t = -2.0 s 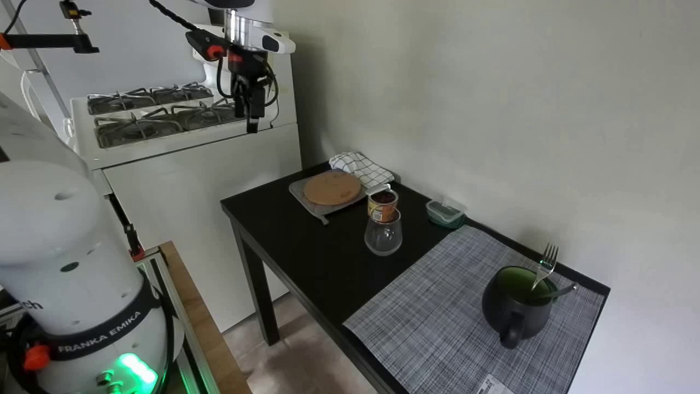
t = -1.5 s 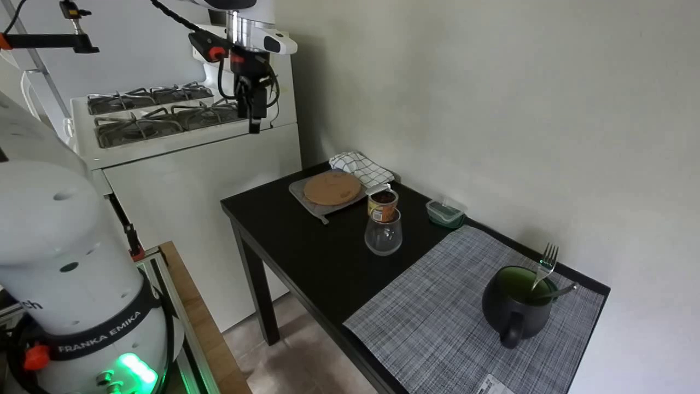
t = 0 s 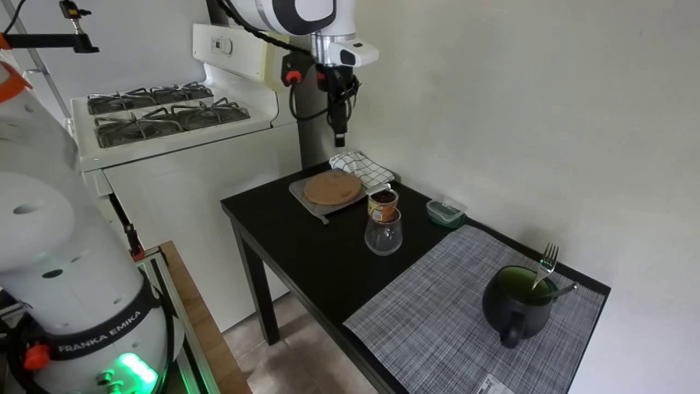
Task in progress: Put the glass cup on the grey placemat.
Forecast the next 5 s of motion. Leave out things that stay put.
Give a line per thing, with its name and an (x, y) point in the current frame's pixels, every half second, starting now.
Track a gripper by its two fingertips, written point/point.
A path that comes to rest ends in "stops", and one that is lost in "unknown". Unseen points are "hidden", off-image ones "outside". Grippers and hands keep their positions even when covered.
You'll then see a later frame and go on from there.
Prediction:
gripper: (341, 147)/(336, 130) (382, 134)/(377, 118) (402, 158)/(399, 140) (438, 208)/(428, 185) (429, 210)/(417, 185) (405, 205)/(393, 176) (400, 211)/(382, 182) (406, 214)/(384, 191) (400, 233)/(378, 211) (395, 231)/(375, 211) (397, 234)/(381, 217)

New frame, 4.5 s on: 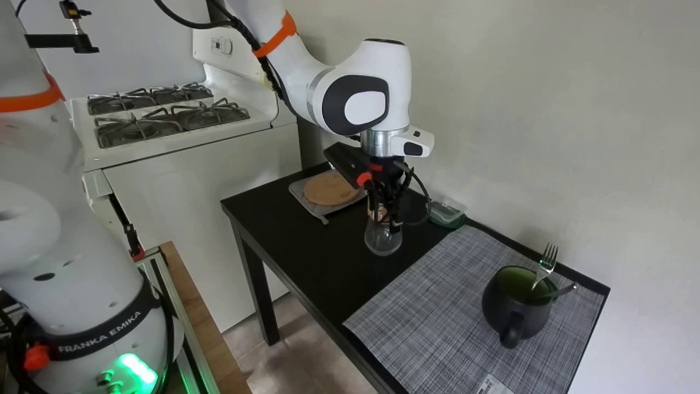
clear glass cup: (383, 232) (383, 232) (386, 225) (391, 215) (414, 221) (442, 230) (447, 236) (462, 232) (469, 235) (468, 243) (466, 248)
gripper: (395, 232)/(375, 211) (397, 234)/(382, 218) (391, 236)/(387, 232) (396, 223)/(395, 222) (457, 209)/(456, 208) (461, 224)/(460, 223) (462, 244)/(460, 243) (473, 244)/(472, 243) (490, 246)/(488, 244) (486, 255)/(485, 254) (478, 256)/(477, 255)

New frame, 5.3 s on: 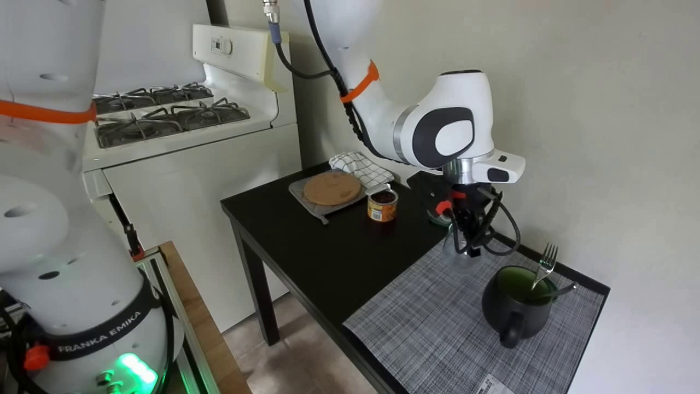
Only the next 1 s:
gripper: (475, 255)/(474, 254) (476, 259)/(468, 250) (491, 249)/(471, 227)

